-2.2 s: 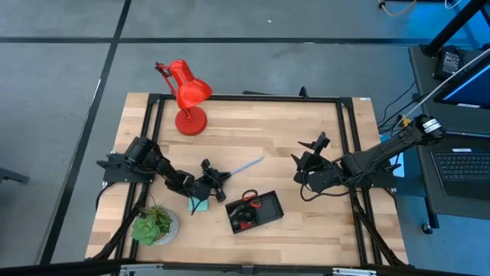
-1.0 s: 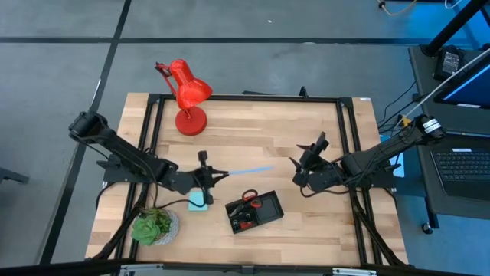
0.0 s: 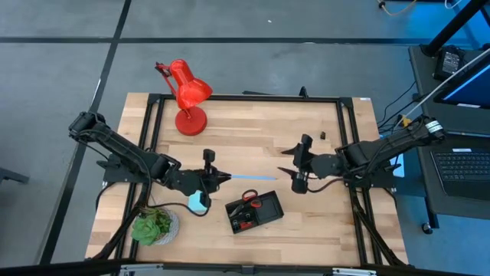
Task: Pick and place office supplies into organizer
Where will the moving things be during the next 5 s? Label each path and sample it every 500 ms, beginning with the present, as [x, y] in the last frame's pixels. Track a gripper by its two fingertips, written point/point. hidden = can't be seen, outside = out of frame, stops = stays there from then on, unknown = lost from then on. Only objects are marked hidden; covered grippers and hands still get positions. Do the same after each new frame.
light blue pen: [253, 177] [253, 183] [256, 188] [255, 190] [254, 187] [252, 186] [253, 188] [256, 194] [258, 198] [256, 200] [253, 203]
robot's left gripper: [231, 176]/[231, 176] [232, 178]/[232, 178] [236, 181]/[236, 181] [236, 182]/[236, 182] [236, 179]/[236, 179] [236, 176]/[236, 178] [233, 174]/[232, 180] [224, 175]/[223, 180] [219, 176]/[219, 180] stops
robot's right gripper: [278, 168]/[281, 154] [271, 181]/[269, 167] [259, 188]/[256, 175] [244, 191]/[243, 181] [243, 191]/[242, 185] [241, 186]/[241, 184] [242, 187]/[241, 186] [245, 200]/[245, 199] [256, 194]/[256, 193] [249, 195]/[249, 194] [238, 201]/[238, 200]

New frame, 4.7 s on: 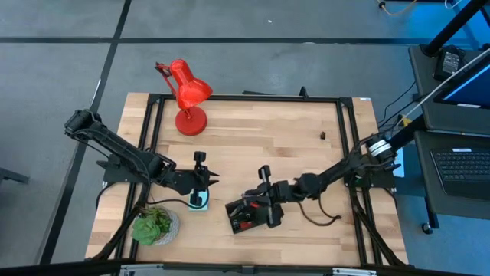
light blue pen: [256, 201] [252, 202] [249, 198] [246, 194] [245, 196] [245, 199] [236, 204] [231, 200] [230, 200] [230, 203] [229, 205]
robot's left gripper: [219, 176]/[219, 180] [219, 176]/[219, 180] [219, 176]/[219, 180] [219, 176]/[219, 180] [218, 180]/[218, 184] [218, 183]/[218, 187] [216, 184]/[216, 188] [212, 188]/[211, 192] stops
robot's right gripper: [243, 198]/[243, 197] [238, 200]/[238, 199] [243, 189]/[243, 188] [242, 184]/[242, 183] [242, 189]/[242, 188] [245, 186]/[246, 186] [231, 194]/[231, 194] [226, 191]/[227, 190] [226, 190]/[227, 190] [226, 194]/[226, 194] [224, 196]/[225, 195]

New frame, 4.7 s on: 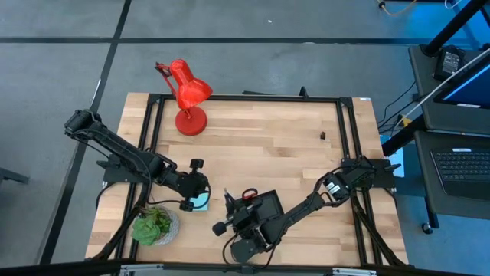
robot's right gripper: [226, 194]/[227, 194] [223, 197]/[225, 195] [222, 200]/[228, 196] [225, 231]/[232, 224] [243, 267]/[249, 257] [217, 247]/[220, 237] [245, 214]/[247, 205] [282, 172]/[284, 166] [300, 149]/[306, 145] [307, 140]/[314, 138] [305, 141]/[311, 137]

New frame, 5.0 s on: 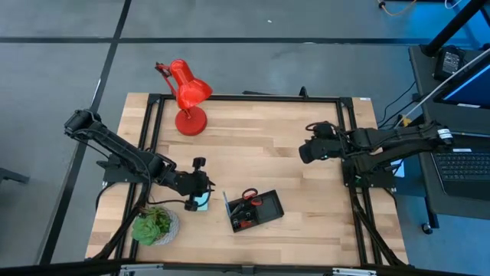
robot's right gripper: [305, 141]/[311, 137] [312, 134]/[319, 132] [317, 129]/[324, 127] [320, 129]/[327, 127] [319, 132]/[325, 130] [319, 134]/[325, 132] [318, 133]/[324, 131] [318, 134]/[324, 132] [320, 134]/[323, 133] [321, 133]/[322, 133] [304, 138]/[304, 138]

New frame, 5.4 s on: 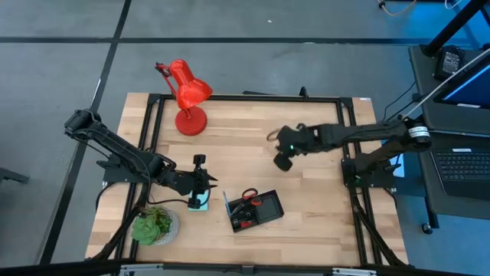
small black binder clip: hidden [269, 192] [255, 207] [254, 208] stops
robot's right gripper: [280, 147]/[280, 147] [269, 193]/[269, 193] [264, 223]/[264, 223] [254, 231]/[254, 231] [250, 222]/[250, 222] [252, 220]/[252, 220] [252, 220]/[252, 219] [252, 220]/[252, 219] [253, 220]/[252, 219] [251, 215]/[251, 214] [251, 215]/[251, 214]

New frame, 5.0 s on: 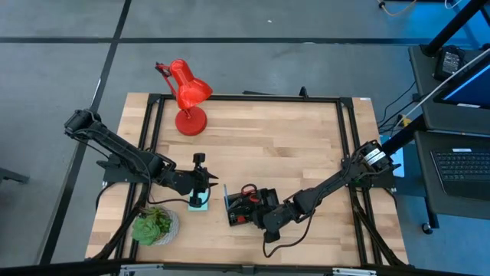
light blue pen: [227, 201] [227, 201] [227, 201] [228, 201] [231, 200] [236, 199] stops
robot's right gripper: [251, 215]/[251, 214] [251, 216]/[251, 212] [251, 218]/[250, 214] [251, 219]/[250, 214] [251, 217]/[250, 213] [251, 216]/[250, 212] [250, 217]/[249, 213] [249, 217]/[248, 213] [248, 222]/[247, 218] [259, 218]/[258, 213] [281, 206]/[280, 202]

